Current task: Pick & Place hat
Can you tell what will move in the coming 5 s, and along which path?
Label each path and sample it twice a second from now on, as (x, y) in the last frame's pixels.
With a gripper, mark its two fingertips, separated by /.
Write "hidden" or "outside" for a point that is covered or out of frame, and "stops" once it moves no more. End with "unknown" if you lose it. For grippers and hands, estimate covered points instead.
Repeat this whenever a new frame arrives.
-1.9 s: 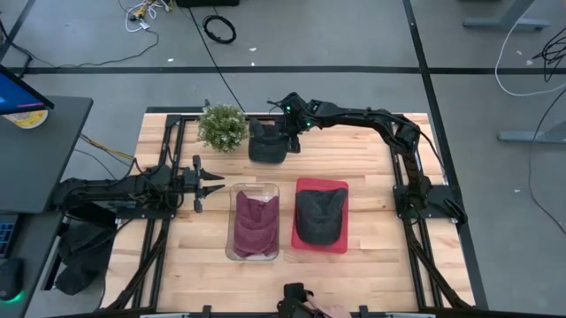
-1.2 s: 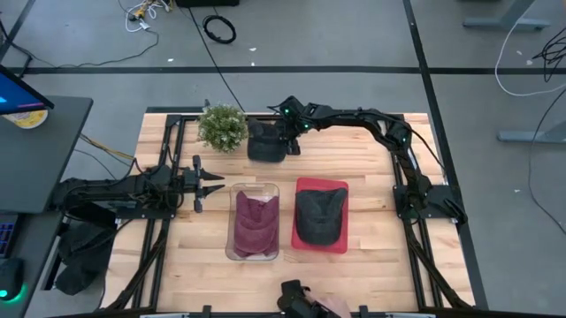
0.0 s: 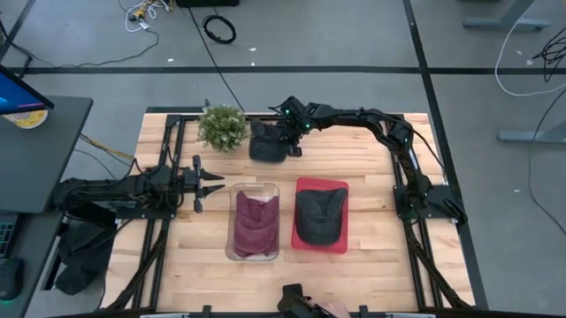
dark grey cap: (269, 142) (269, 142) (271, 140) (273, 146) (275, 158) (290, 166) (296, 178) (298, 191) (302, 202) (309, 205) (316, 208)
robot's right gripper: (281, 144)/(281, 140) (281, 143)/(280, 140) (282, 140)/(282, 140) (283, 137)/(283, 137) (283, 152)/(283, 152) (302, 160)/(302, 160) (313, 176)/(313, 176) (314, 189)/(314, 189) (316, 196)/(316, 196) (323, 207)/(323, 207) (333, 210)/(333, 210)

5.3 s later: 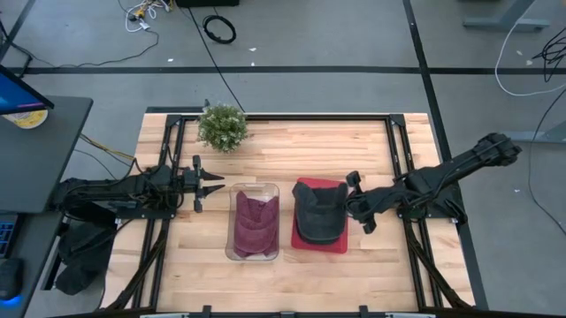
robot's right gripper: (336, 205)/(336, 205) (337, 209)/(337, 209) (336, 212)/(336, 212) (336, 212)/(335, 207) (320, 208)/(317, 198) (313, 195)/(312, 186) (310, 204)/(309, 197) (311, 204)/(309, 196) (310, 196)/(309, 189) (312, 183)/(312, 175) (319, 184)/(318, 176)

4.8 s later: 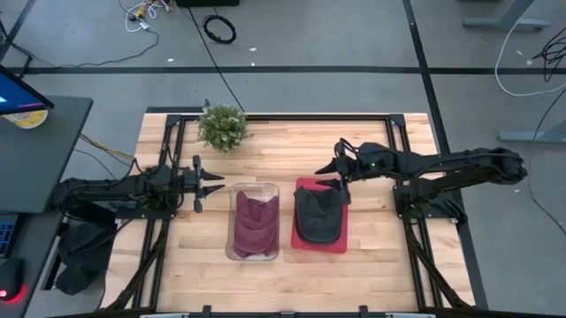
robot's right gripper: (316, 182)/(316, 173) (325, 185)/(323, 176) (344, 176)/(343, 167) (372, 164)/(372, 155) (360, 170)/(361, 161) (353, 170)/(356, 162) stops

